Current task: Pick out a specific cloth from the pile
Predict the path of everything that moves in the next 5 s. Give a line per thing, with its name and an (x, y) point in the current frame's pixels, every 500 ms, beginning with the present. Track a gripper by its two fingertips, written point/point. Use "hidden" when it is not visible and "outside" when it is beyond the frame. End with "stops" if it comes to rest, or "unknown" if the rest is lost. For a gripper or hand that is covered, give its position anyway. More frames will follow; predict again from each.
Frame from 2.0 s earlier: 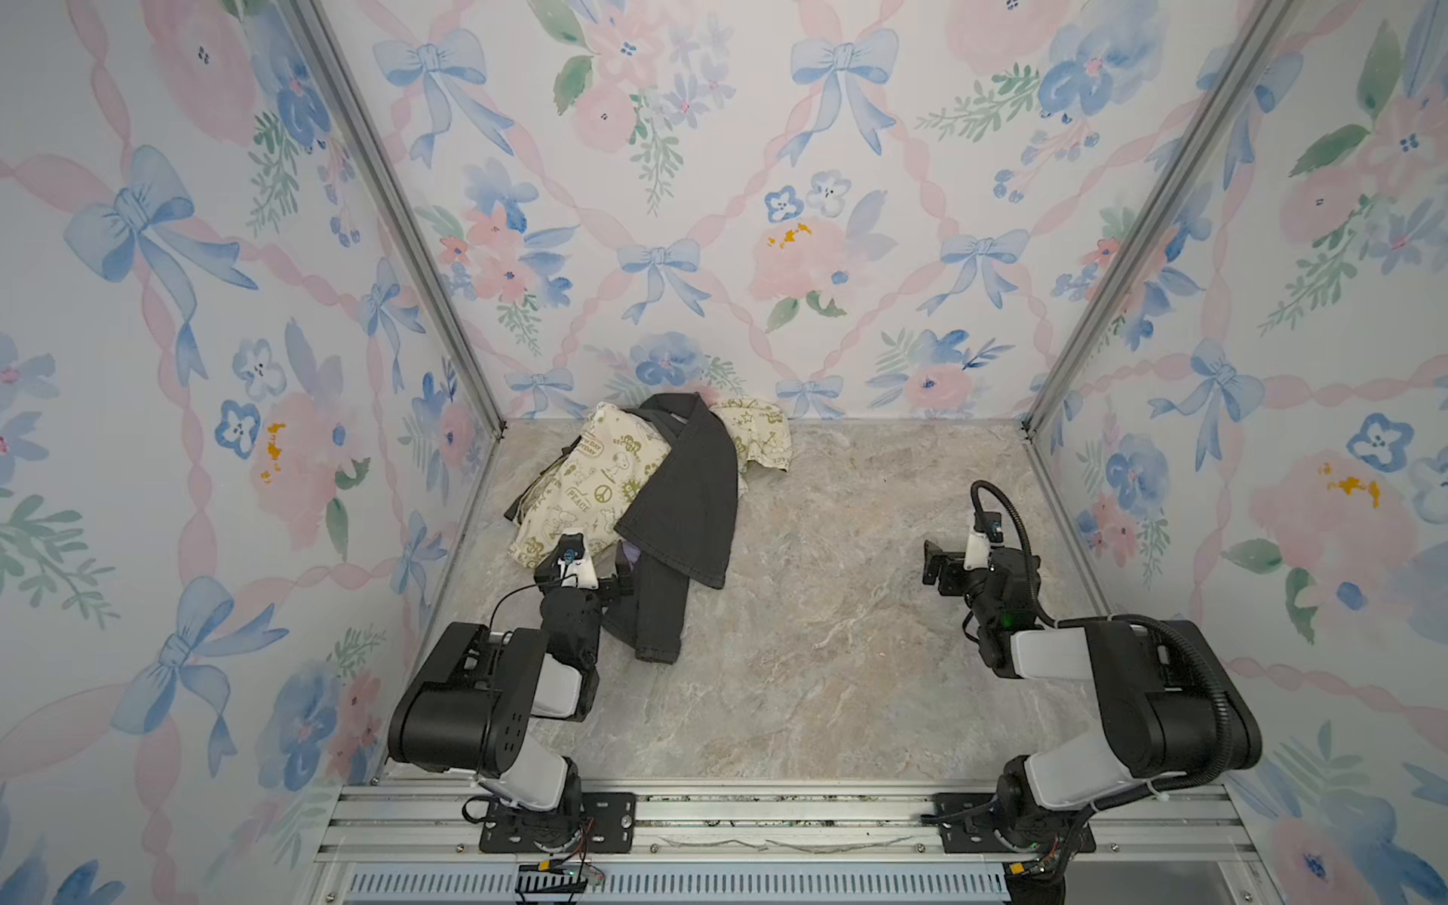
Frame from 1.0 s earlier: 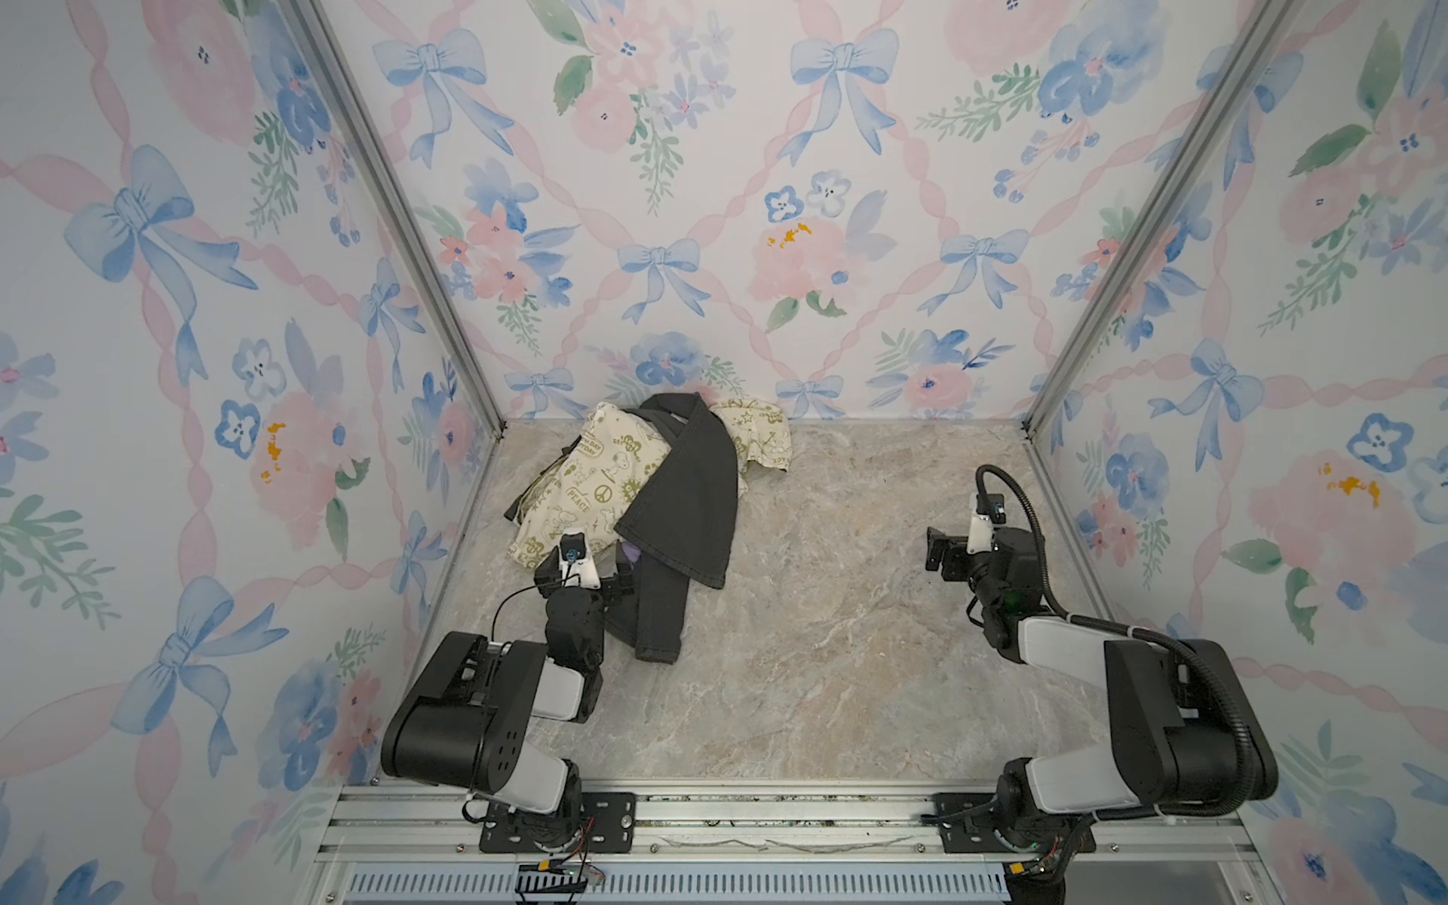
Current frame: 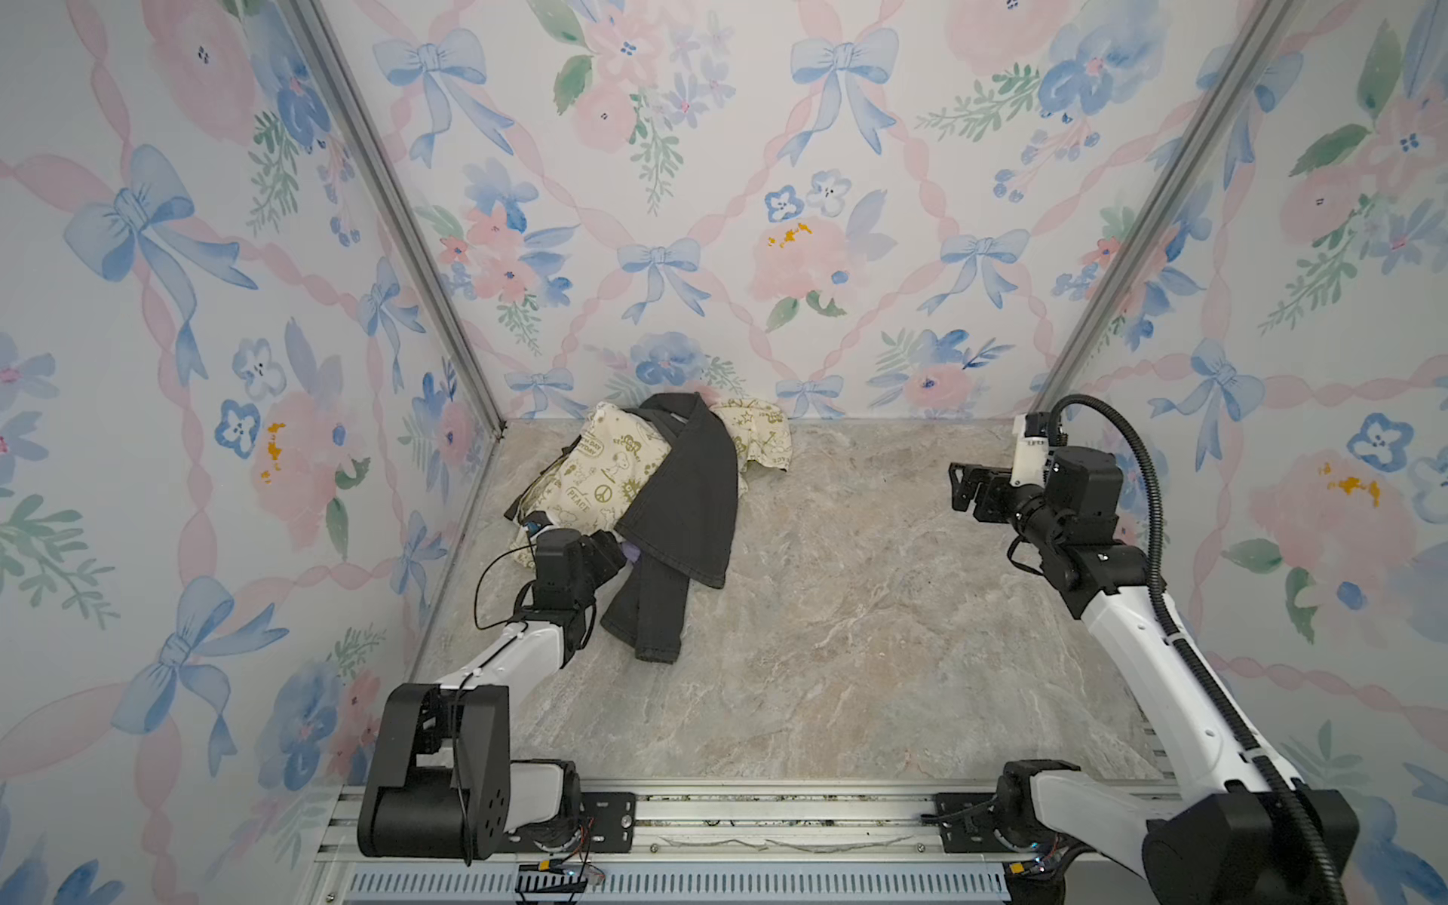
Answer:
purple cloth: (631, 545) (631, 545) hidden hidden (625, 543) (620, 536) (627, 507) (638, 482) (671, 487) (710, 500) (741, 532)
dark grey cloth: (677, 518) (677, 518) (677, 518) (677, 518) (673, 518) (665, 520) (658, 502) (661, 482) (673, 492) (690, 511) (703, 495)
left gripper: (602, 532)/(625, 548) (620, 543)/(627, 561) (632, 546)/(627, 561) (636, 550)/(629, 561) (626, 523)/(623, 533) (620, 500)/(620, 509) (631, 459)/(633, 468) (629, 407)/(636, 416) (679, 389)/(684, 399) (747, 385)/(749, 396) (748, 448)/(749, 472)
right gripper: (950, 466)/(952, 507) (910, 480)/(920, 516) (896, 482)/(907, 518) (894, 484)/(907, 520) (894, 482)/(907, 518) (889, 482)/(903, 518) (887, 482)/(901, 516) stops

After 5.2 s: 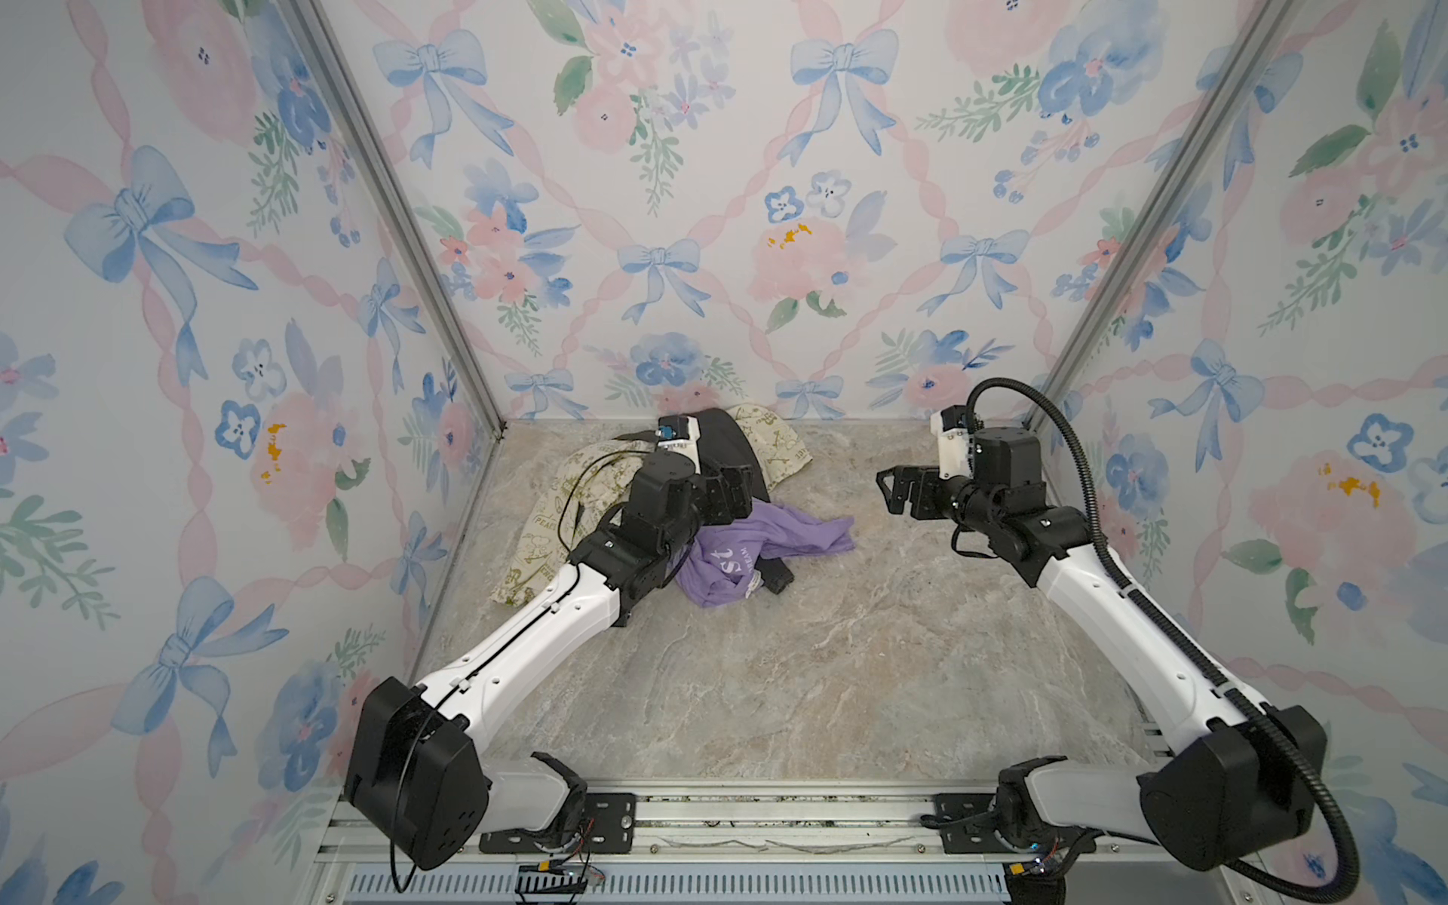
purple cloth: (753, 545) (753, 545) (755, 541) (757, 537) (752, 525) (749, 510) (772, 491) (801, 471) (868, 525) (868, 563) (866, 568)
left gripper: (749, 473)/(749, 502) (728, 543)/(728, 566) (730, 520)/(731, 537) (731, 498)/(733, 508) (713, 455)/(717, 464) (721, 399)/(726, 408) (791, 333)/(796, 342) (876, 265)/(880, 274) (976, 342)/(973, 357) (905, 423)/(896, 451) (789, 431)/(787, 464)
right gripper: (878, 475)/(889, 511) (858, 482)/(871, 516) (855, 481)/(869, 515) (853, 480)/(867, 514) (853, 480)/(866, 514) (851, 480)/(865, 514) (881, 463)/(889, 500) (919, 441)/(921, 482) (998, 431)/(984, 471) (995, 451)/(983, 486) (886, 496)/(882, 532)

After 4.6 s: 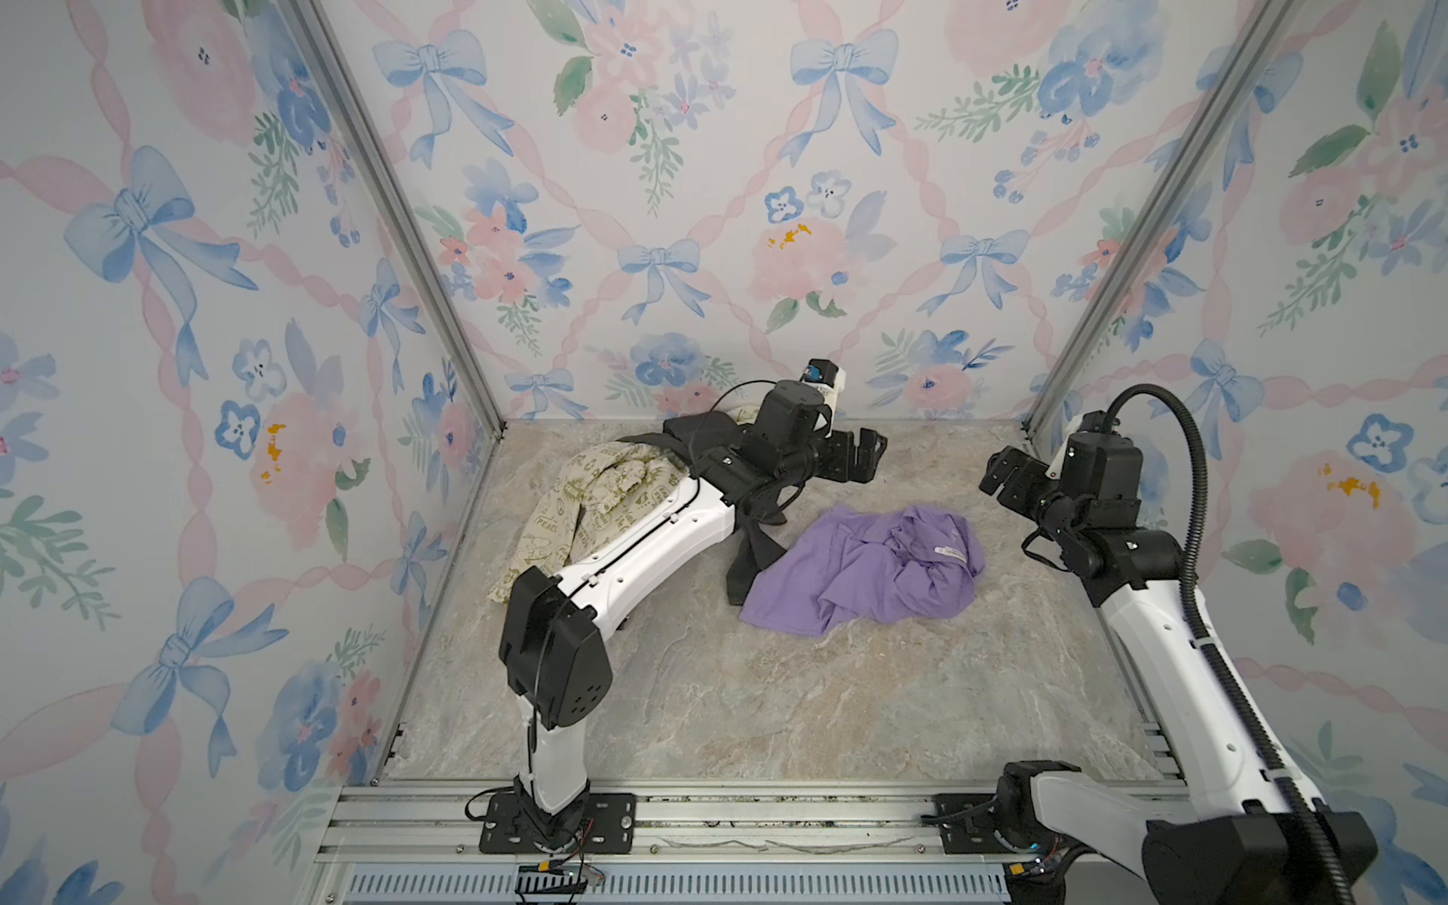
purple cloth: (866, 568) (866, 568) (868, 561) (870, 553) (884, 532) (950, 457) (952, 480) (954, 502) (955, 516) stops
left gripper: (885, 437)/(876, 466) (765, 430)/(765, 464) (736, 432)/(741, 469) (708, 435)/(718, 474) (685, 436)/(699, 477) (683, 432)/(697, 475) (682, 432)/(696, 475) (682, 432)/(695, 475) (662, 450)/(682, 485) (615, 493)/(650, 511) (567, 537)/(619, 537)
right gripper: (993, 455)/(982, 489) (860, 507)/(858, 543) (862, 496)/(860, 524) (865, 486)/(862, 504) (889, 448)/(885, 463) (1004, 301)/(991, 333) (1021, 330)/(1002, 367) (1038, 360)/(1014, 400) (1034, 398)/(1010, 440) (1000, 450)/(985, 488) (966, 501)/(959, 537)

